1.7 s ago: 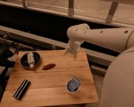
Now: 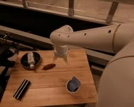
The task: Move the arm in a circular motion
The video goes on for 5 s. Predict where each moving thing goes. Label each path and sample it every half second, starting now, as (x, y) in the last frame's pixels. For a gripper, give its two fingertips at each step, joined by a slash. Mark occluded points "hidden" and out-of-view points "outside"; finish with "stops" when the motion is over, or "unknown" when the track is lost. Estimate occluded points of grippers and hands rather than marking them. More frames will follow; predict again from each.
robot's right gripper: (55, 61)/(68, 62) (54, 61)/(67, 62) (54, 62)/(67, 63) (56, 60)/(69, 62) (68, 52)/(80, 56) (71, 52)/(83, 56) (64, 53)/(76, 56) (62, 55)/(75, 57) (59, 57)/(72, 58) (58, 58)/(71, 59) (63, 59)/(76, 60)

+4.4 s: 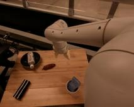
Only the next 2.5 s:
robot's right gripper: (57, 58)/(70, 59) (61, 58)/(75, 60) (60, 58)/(73, 60) (62, 59)/(75, 60) (60, 59)/(73, 60) (60, 58)/(73, 60)

